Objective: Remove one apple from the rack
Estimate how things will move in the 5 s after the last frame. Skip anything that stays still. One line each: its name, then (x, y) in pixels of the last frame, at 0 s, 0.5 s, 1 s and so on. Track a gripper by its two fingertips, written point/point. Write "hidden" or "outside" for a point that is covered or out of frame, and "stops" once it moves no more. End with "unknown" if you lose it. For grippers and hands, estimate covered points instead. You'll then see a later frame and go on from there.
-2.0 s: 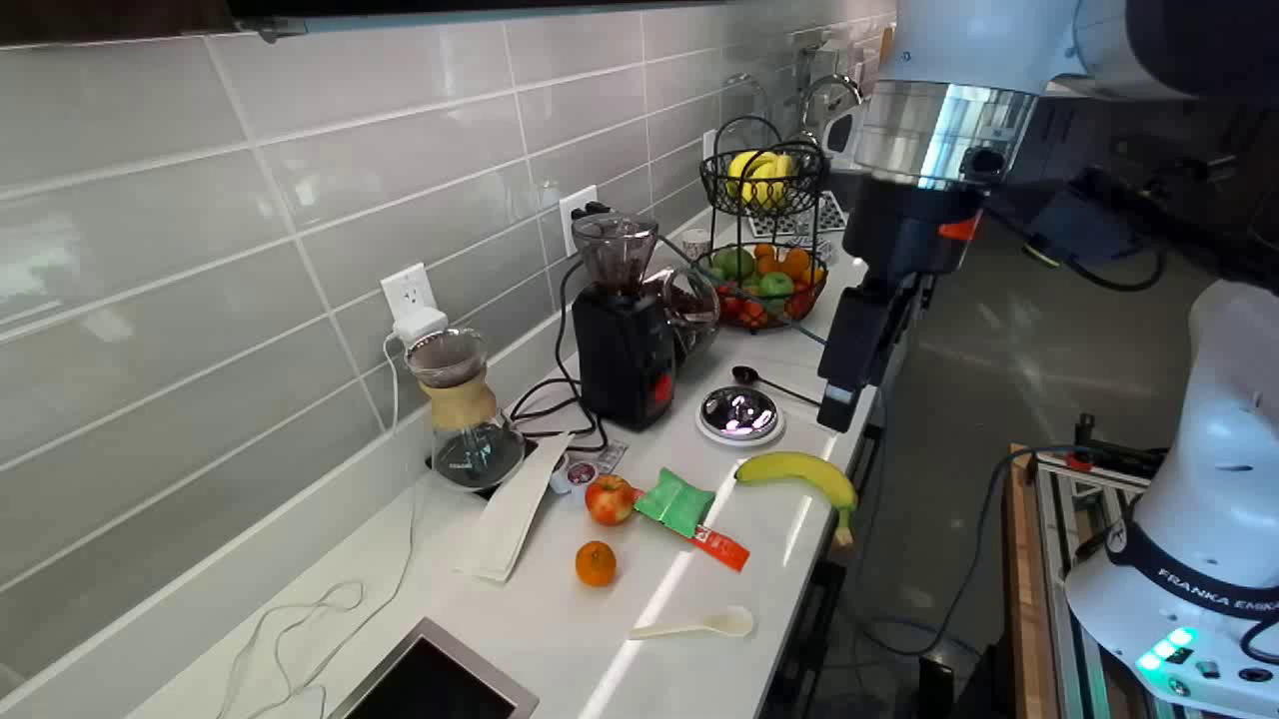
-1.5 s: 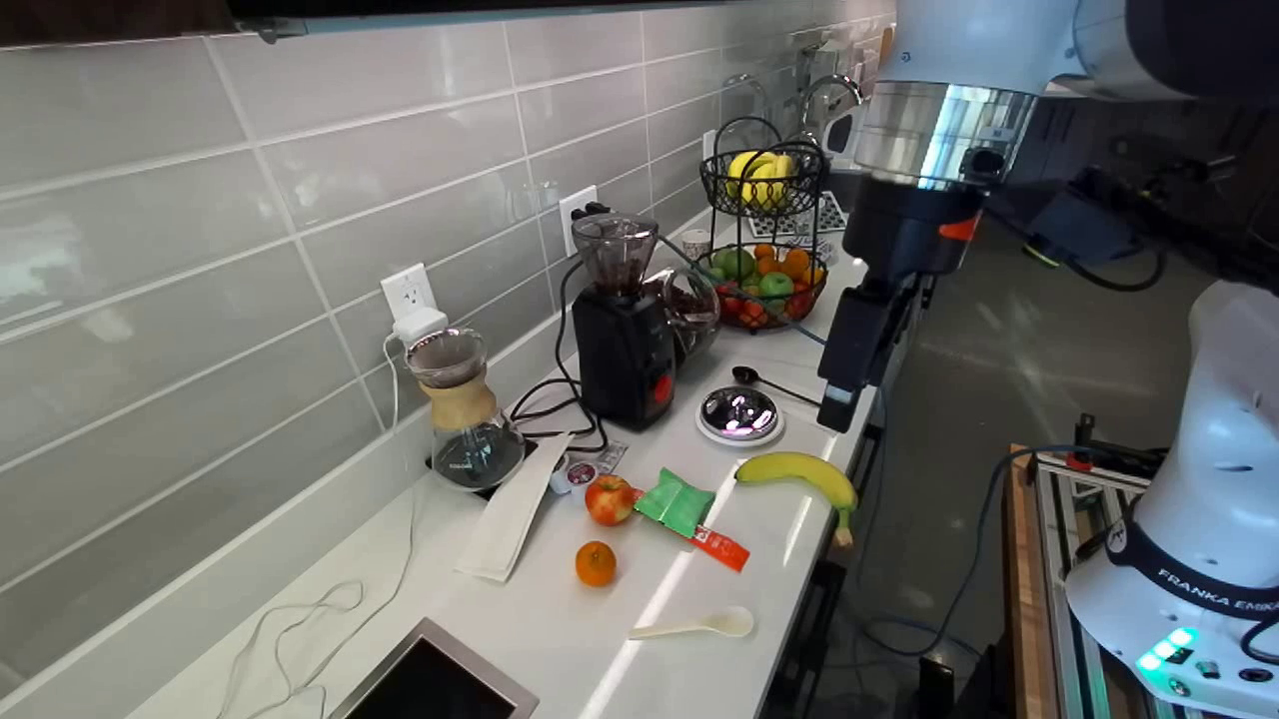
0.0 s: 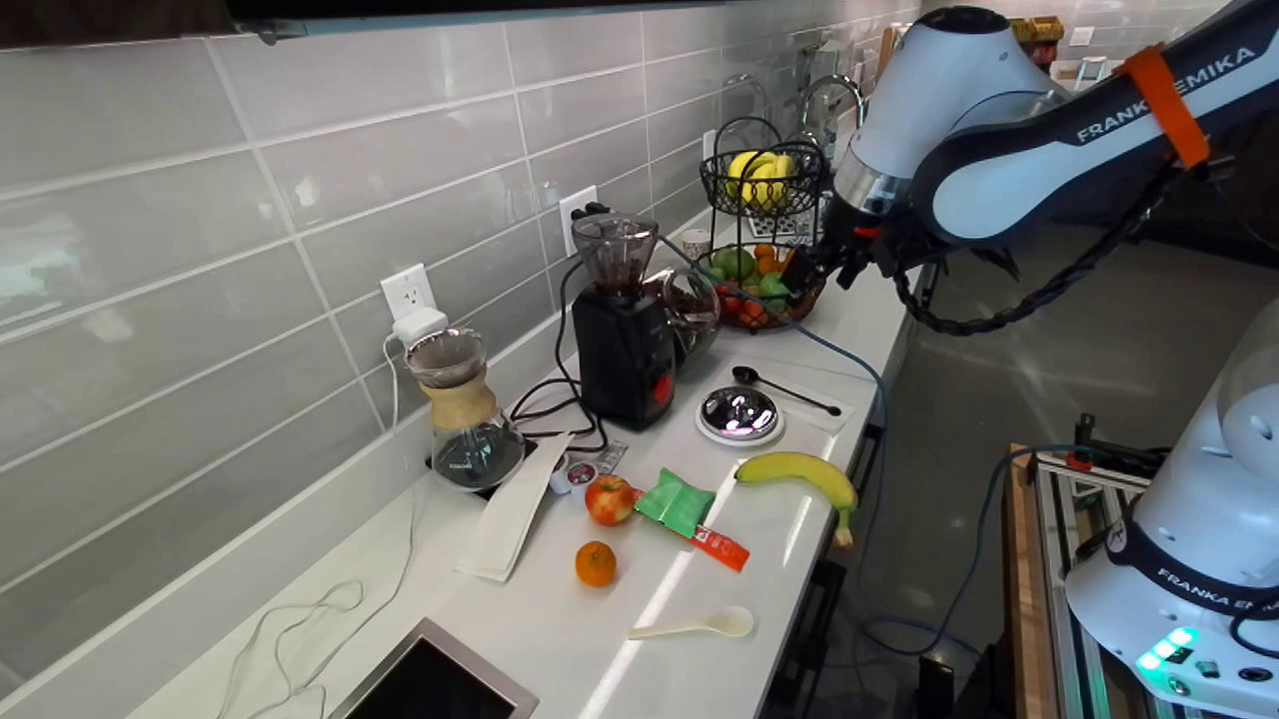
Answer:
gripper: (841, 286)/(795, 305) (839, 282)/(794, 303) (844, 275)/(798, 294) (840, 269)/(796, 281) (835, 266)/(792, 276) (833, 263)/(792, 275) (828, 267)/(788, 279) (823, 271)/(782, 281) (816, 273)/(776, 282) stops

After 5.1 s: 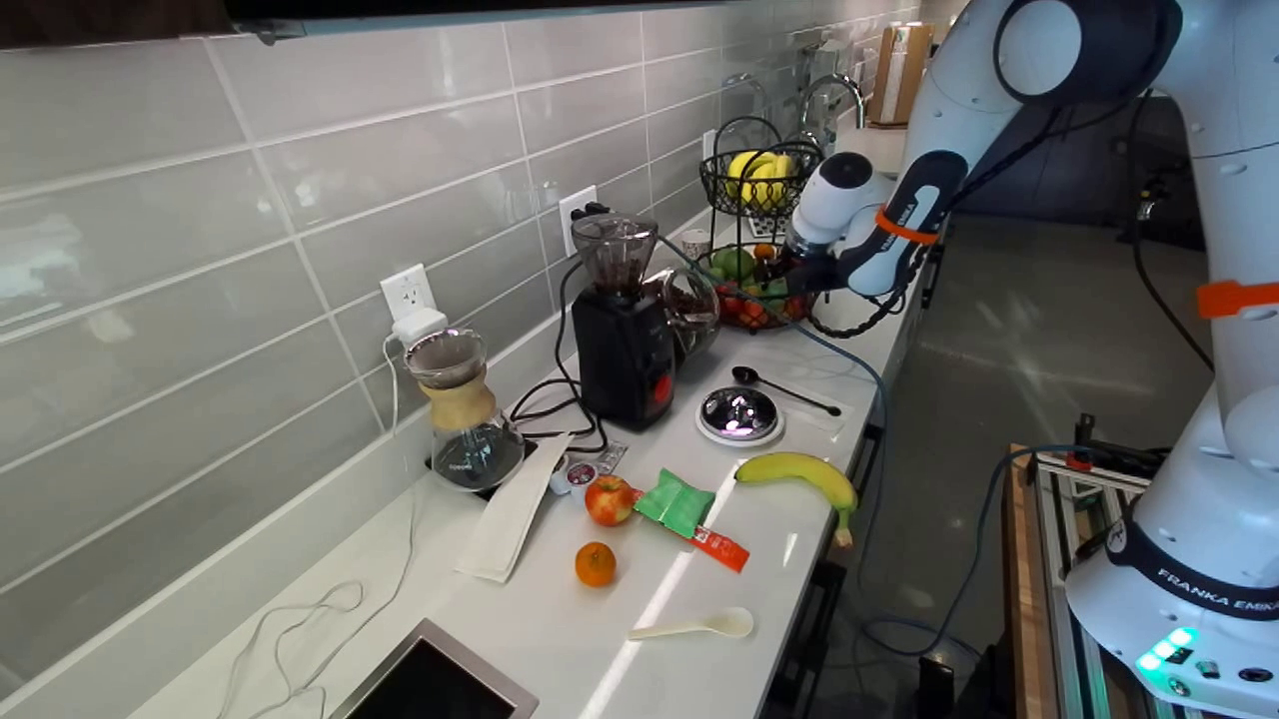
green apple: (775, 290) (775, 290) (775, 290) (775, 290) (775, 288) (774, 287) (773, 286) hidden hidden hidden (839, 300)
gripper: (805, 280)/(765, 287) (800, 285)/(761, 291) (797, 290)/(758, 296) (791, 293)/(757, 298) (790, 293)/(758, 297) (781, 283)/(750, 283) (788, 277)/(755, 275) (799, 279)/(765, 278) (820, 276)/(784, 278) (831, 277)/(795, 285) (847, 292)/(813, 307)

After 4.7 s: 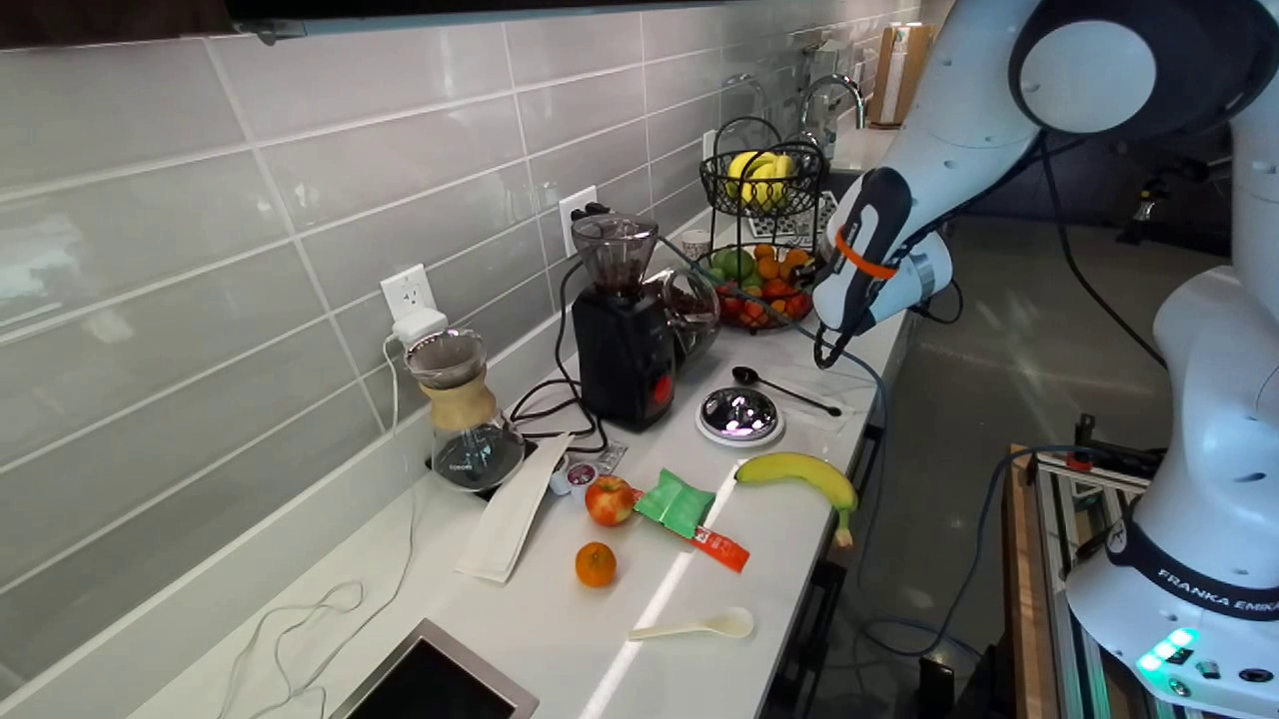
green apple: hidden (839, 300) (841, 314) (832, 344) (828, 353) (824, 362) stops
gripper: (836, 280)/(801, 291) (855, 297)/(822, 314) (862, 319)/(831, 338) (849, 343)/(818, 359) (846, 356)/(813, 369) (841, 364)/(808, 377) (847, 359)/(813, 369) (846, 365)/(811, 373) (843, 369)/(804, 379) (842, 363)/(798, 369) (850, 342)/(805, 346)

